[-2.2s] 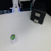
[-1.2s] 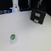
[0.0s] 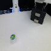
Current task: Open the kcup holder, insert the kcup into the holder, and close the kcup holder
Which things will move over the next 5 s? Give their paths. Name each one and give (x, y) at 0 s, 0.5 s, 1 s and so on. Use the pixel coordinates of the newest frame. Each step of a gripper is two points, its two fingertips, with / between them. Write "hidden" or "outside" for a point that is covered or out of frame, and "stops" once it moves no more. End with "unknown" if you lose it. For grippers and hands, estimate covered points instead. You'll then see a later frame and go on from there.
black k-cup holder drawer with silver handle: (38, 14) (38, 14) (38, 14) (38, 14) (38, 14) (38, 14) (38, 14) (38, 14) (38, 14) (38, 16) (37, 17)
robot gripper: (36, 9)/(42, 11) (36, 10)/(42, 12) (36, 10)/(43, 13) (36, 11)/(43, 14) (36, 13)/(42, 15) (35, 12)/(41, 15) (34, 14)/(40, 16) (34, 15)/(40, 17) (35, 16)/(40, 17) (34, 18)/(40, 20) (33, 20)/(39, 23)

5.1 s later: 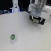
black k-cup holder drawer with silver handle: (37, 17) (37, 19) stops
robot gripper: (33, 21)/(39, 23) (32, 24)/(38, 27) (30, 25)/(38, 29) (28, 26)/(36, 31) (23, 27)/(30, 35) (19, 29)/(23, 38) (15, 31)/(16, 41) (13, 34)/(13, 44) (13, 36)/(13, 45) (13, 37)/(13, 44) (13, 37)/(13, 42)

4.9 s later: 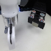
white k-cup with green lid: hidden hidden hidden hidden hidden (31, 12) (34, 11) (38, 9) (40, 9) (41, 10) (40, 12)
robot gripper: (13, 37)/(13, 43) (13, 37)/(13, 41) (13, 36)/(14, 41) (16, 31)/(17, 35) (22, 22)/(24, 26) (27, 13)/(31, 16) (32, 8)/(36, 10) (36, 6)/(41, 8) (38, 7)/(43, 9) (39, 8)/(44, 9) (38, 9)/(42, 11)

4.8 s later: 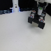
white k-cup with green lid: (40, 11) (39, 13) (39, 13) (39, 12) (39, 12) (39, 13) (39, 12) (39, 12) (39, 13) (38, 14) (38, 15)
robot gripper: (38, 9)/(43, 11) (37, 11)/(42, 13) (37, 11)/(42, 13) (37, 10)/(42, 11) (37, 10)/(41, 12) (37, 11)/(41, 13) (37, 10)/(41, 12) (37, 10)/(41, 12) (37, 11)/(41, 12) (36, 12)/(41, 14) (36, 13)/(40, 15)

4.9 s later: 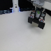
white k-cup with green lid: (38, 14) (38, 16) (37, 17) (37, 17) (37, 17) (37, 17) (37, 17) hidden hidden hidden hidden
black k-cup holder drawer with silver handle: (37, 19) (37, 20) (37, 20) (37, 20) (37, 20) (37, 20) (37, 20) (37, 20) (37, 20) (37, 19) (37, 17)
robot gripper: (36, 13)/(40, 14) (36, 15)/(40, 16) (35, 14)/(42, 17) (36, 12)/(44, 15) (34, 13)/(44, 14) (32, 16)/(42, 18) (32, 21)/(42, 25) (32, 25)/(42, 29) (31, 28)/(40, 28) (32, 26)/(40, 26) (35, 23)/(41, 22)

